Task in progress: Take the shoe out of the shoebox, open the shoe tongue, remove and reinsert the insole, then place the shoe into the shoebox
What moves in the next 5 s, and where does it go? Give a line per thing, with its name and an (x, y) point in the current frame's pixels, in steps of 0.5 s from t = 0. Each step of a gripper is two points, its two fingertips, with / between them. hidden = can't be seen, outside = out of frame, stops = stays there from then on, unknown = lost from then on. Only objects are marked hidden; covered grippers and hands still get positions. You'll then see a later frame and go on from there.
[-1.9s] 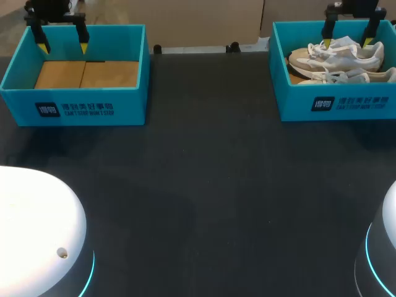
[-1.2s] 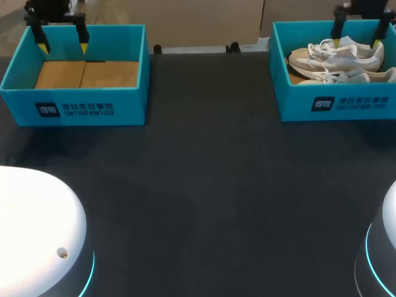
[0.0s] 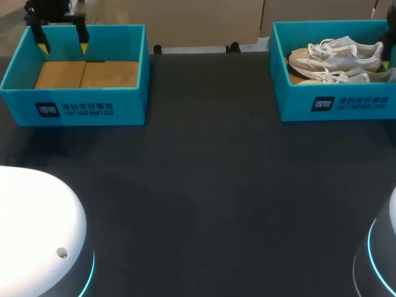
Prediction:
white sneaker: (348, 88) (348, 88) (348, 86) (348, 87) (348, 79) (349, 65) (353, 48) (352, 39) (344, 46) (329, 66) (306, 87)
robot's right gripper: (387, 68)/outside (386, 77)/outside (385, 83)/outside (392, 86)/outside (391, 81)/(394, 81) outside outside outside outside (389, 51)/(392, 50) (365, 73)/(369, 72)

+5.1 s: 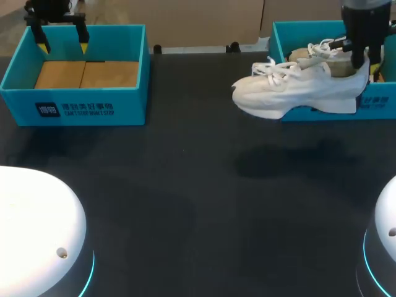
white sneaker: (301, 90) (300, 91) (292, 98) (273, 113) (264, 122) (263, 129) (260, 144) (255, 158) (247, 166) (243, 170) (243, 171)
robot's right gripper: (363, 75)/(367, 74) (363, 76)/(367, 75) (357, 80)/(360, 79) (334, 99)/(338, 98) (325, 113)/(329, 112) (326, 123)/(329, 122) (323, 133)/(326, 133) (314, 149)/(317, 149) (303, 157)/(306, 156) (297, 162)/(300, 161) (297, 163)/(300, 163)

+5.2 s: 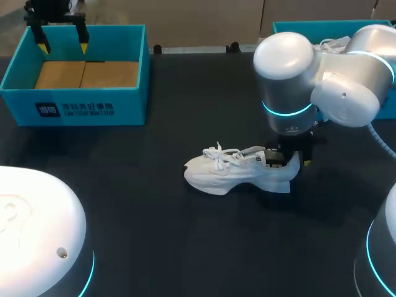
robot's right gripper: (295, 164)/(303, 164) (290, 160)/(305, 158) (280, 146)/(313, 134) (285, 137)/(311, 113) (291, 140)/(309, 111) (292, 145)/(296, 112) (311, 153)/(302, 122) (328, 156)/(320, 126) (331, 168)/(324, 139) (329, 170)/(322, 142) (327, 174)/(323, 147)

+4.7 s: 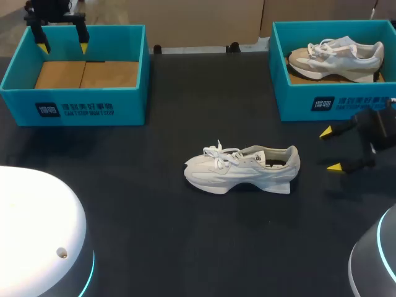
white sneaker: (243, 170) (243, 170) (243, 170) (243, 170) (243, 170) (243, 170) (243, 170) (242, 171) (239, 175) (237, 177) (236, 177)
robot's right gripper: (329, 169)/(322, 141) (324, 177)/(321, 151) (311, 179)/(312, 153) (307, 183)/(308, 156) (295, 184)/(295, 157) (284, 184)/(283, 158) (274, 184)/(272, 158) (271, 184)/(268, 162) (270, 187)/(266, 165) (267, 190)/(263, 167) (266, 190)/(263, 167)

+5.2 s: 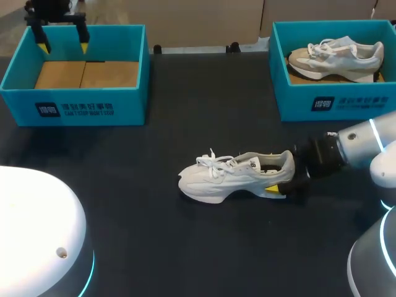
robot's left gripper: (51, 52)/(84, 51) (66, 49)/(100, 47) (75, 65)/(110, 64) (95, 86)/(131, 82) (118, 112)/(155, 108) (151, 130)/(188, 128) (183, 153)/(220, 151) (209, 151)/(246, 150) (214, 153)/(251, 152) (233, 155)/(269, 151) (237, 159)/(271, 155)

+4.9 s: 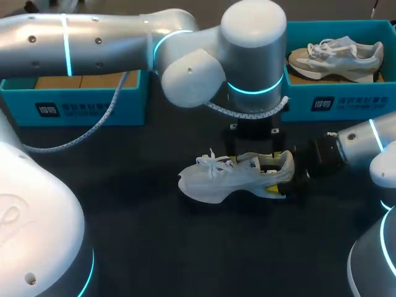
robot's left gripper: (238, 158)/(272, 154) (233, 163)/(266, 160) (231, 165)/(263, 164) (223, 165)/(254, 166) (217, 165)/(244, 167) (229, 165)/(233, 165) (224, 156)/(226, 156) (201, 155)/(202, 155) (189, 167)/(191, 167) (181, 176)/(195, 174) (176, 169)/(209, 166)

